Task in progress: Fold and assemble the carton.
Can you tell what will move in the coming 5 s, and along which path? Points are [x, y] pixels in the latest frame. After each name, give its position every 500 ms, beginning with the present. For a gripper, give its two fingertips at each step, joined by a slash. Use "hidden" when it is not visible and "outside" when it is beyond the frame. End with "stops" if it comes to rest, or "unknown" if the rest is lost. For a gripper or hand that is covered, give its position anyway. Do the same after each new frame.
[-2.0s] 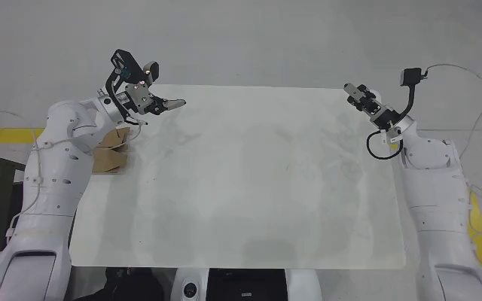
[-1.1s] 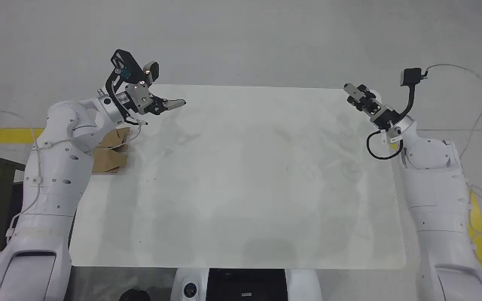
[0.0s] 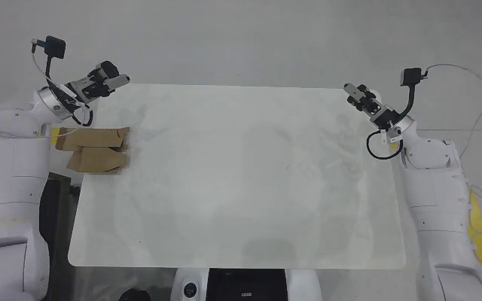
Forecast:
brown cardboard carton: [95, 149] [95, 149] [95, 149] [95, 149] [97, 148] [100, 148] [103, 143] [110, 121] [121, 99] [153, 82] [192, 88]
robot's left gripper: [116, 69]/[128, 79] [92, 81]/[90, 72] [64, 99]/[67, 85] [39, 119]/[52, 102] [46, 138]/[73, 126] [53, 144]/[74, 128] [71, 133]/[73, 131] [75, 109]/[75, 109] [78, 74]/[78, 74] [119, 52]/[119, 52] [165, 52]/[165, 52]

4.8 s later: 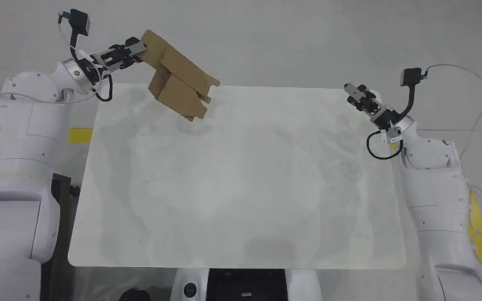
brown cardboard carton: [178, 78] [213, 103] [223, 122] [234, 141] [241, 156] [239, 159] [237, 160] [235, 158] [243, 135] [250, 112] [254, 98]
robot's left gripper: [146, 45]/[146, 45] [191, 67]/[191, 67] [218, 96]/[219, 96] [230, 112]/[231, 112] [236, 119]/[236, 120] [234, 123]/[234, 123] [233, 123]/[233, 124] [233, 118]/[233, 122] [203, 88]/[199, 102] [213, 107]/[209, 119] [222, 112]/[220, 119]
robot's right gripper: [346, 86]/[350, 88] [346, 86]/[350, 88] [346, 86]/[350, 88] [318, 111]/[321, 103] [278, 135]/[278, 117] [258, 157]/[254, 134] [249, 157]/[247, 143] [246, 148]/[246, 148] [265, 115]/[265, 115] [273, 92]/[273, 92] [271, 90]/[271, 90]

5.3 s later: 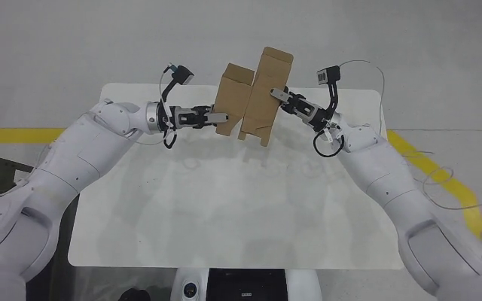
brown cardboard carton: [254, 98] [255, 98] [254, 115] [252, 136] [254, 137] [259, 127] [262, 108] [256, 104] [252, 105] [251, 112] [249, 119]
robot's left gripper: [228, 115]/[228, 118] [229, 116]/[229, 117] [227, 129]/[227, 130] [224, 147]/[224, 147] [224, 150]/[224, 151] [222, 139]/[222, 144] [206, 106]/[199, 113] [216, 102]/[207, 108] [223, 106]/[220, 109] [226, 107]/[226, 107] [222, 109]/[222, 109]
robot's right gripper: [271, 90]/[271, 91] [275, 90]/[272, 90] [295, 107]/[290, 94] [291, 123]/[288, 107] [277, 133]/[274, 123] [279, 120]/[278, 120] [288, 101]/[288, 101] [280, 98]/[280, 98] [277, 98]/[277, 98] [276, 99]/[276, 99] [295, 105]/[290, 97]

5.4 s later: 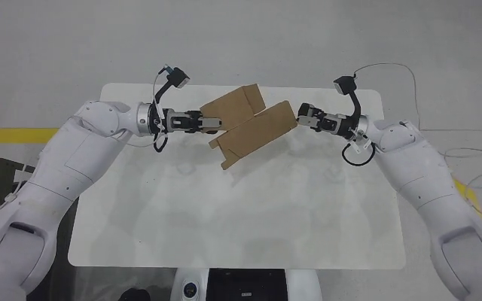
brown cardboard carton: [248, 125] [249, 132] [249, 138] [251, 145] [251, 148] [251, 149] [251, 149] [252, 147] [254, 143] [254, 140] [249, 145]
robot's left gripper: [223, 123]/[223, 123] [224, 129]/[224, 129] [225, 137]/[225, 137] [228, 143]/[228, 143] [228, 146]/[228, 146] [228, 145]/[228, 146] [228, 144]/[228, 145] [226, 140]/[227, 146] [218, 130]/[215, 139] [215, 132]/[209, 140] [217, 130]/[210, 136]
robot's right gripper: [299, 121]/[295, 111] [298, 124]/[295, 115] [298, 124]/[295, 115] [294, 130]/[289, 126] [285, 145]/[278, 141] [282, 152]/[275, 145] [274, 156]/[271, 150] [272, 153]/[272, 153] [272, 151]/[272, 151] [275, 146]/[275, 146] [268, 152]/[268, 152]

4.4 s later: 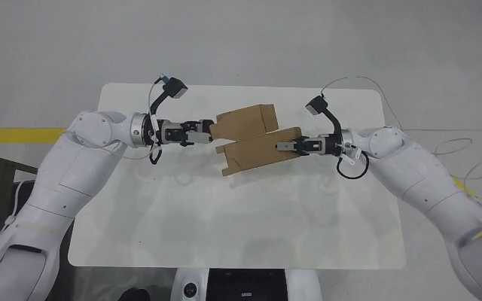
brown cardboard carton: [255, 139] [250, 144] [246, 142] [246, 138] [246, 138] [246, 137] stops
robot's left gripper: [216, 131]/[210, 139] [217, 131]/[209, 137] [219, 131]/[213, 134] [217, 128]/[211, 119] [220, 125]/[217, 118] [220, 125]/[220, 121] [212, 126]/[213, 118] [211, 125]/[211, 118] [212, 127]/[211, 120] [218, 127]/[219, 121] [219, 127]/[221, 123]
robot's right gripper: [275, 146]/[275, 146] [271, 150]/[271, 150] [265, 150]/[265, 150] [266, 146]/[266, 146] [266, 146]/[266, 146] stops

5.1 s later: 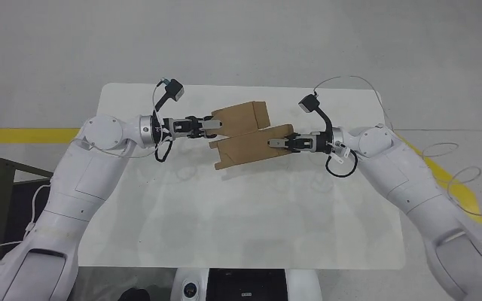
brown cardboard carton: [249, 135] [248, 135] [247, 135] [243, 132] [240, 144] [242, 148] [244, 152] [246, 150] stops
robot's left gripper: [219, 127]/[221, 124] [222, 129]/[224, 127] [222, 127]/[223, 126] [221, 123]/[221, 123] [225, 135]/[225, 135] [228, 140]/[228, 140] [229, 143]/[229, 143] [228, 144]/[228, 144] [228, 144]/[228, 144] [227, 142]/[227, 144] [222, 139]/[214, 141]
robot's right gripper: [267, 143]/[267, 143] [267, 143]/[267, 143] [266, 145]/[266, 145] [276, 141]/[277, 138] [288, 136]/[278, 128] [270, 145]/[261, 138] [261, 145]/[253, 141] [256, 144]/[250, 142] [248, 145]/[246, 144] stops

